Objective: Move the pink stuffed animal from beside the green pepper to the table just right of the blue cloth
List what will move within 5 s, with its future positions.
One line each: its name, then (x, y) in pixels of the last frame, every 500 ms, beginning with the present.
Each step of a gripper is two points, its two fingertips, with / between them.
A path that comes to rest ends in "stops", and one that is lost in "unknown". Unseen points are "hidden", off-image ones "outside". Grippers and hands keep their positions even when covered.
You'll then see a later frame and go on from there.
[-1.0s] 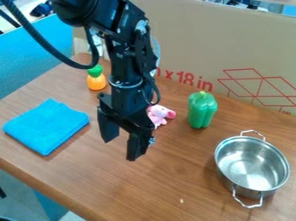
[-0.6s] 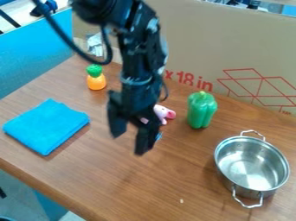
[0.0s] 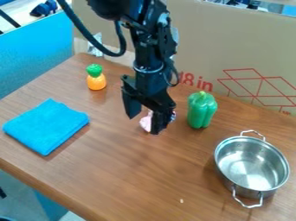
pink stuffed animal: (156, 117) (156, 117) (157, 117) (155, 115) (137, 115) (100, 123) (78, 146) (84, 150) (89, 149) stops
black robot gripper: (133, 116)/(155, 132) (141, 113)/(163, 129) (145, 118)/(166, 132) (143, 120)/(157, 130) (122, 124)/(132, 132) (82, 133)/(92, 142) (61, 155)/(71, 164) (67, 151)/(81, 164) (73, 137)/(93, 157) (77, 119)/(100, 134) (98, 109)/(123, 123)

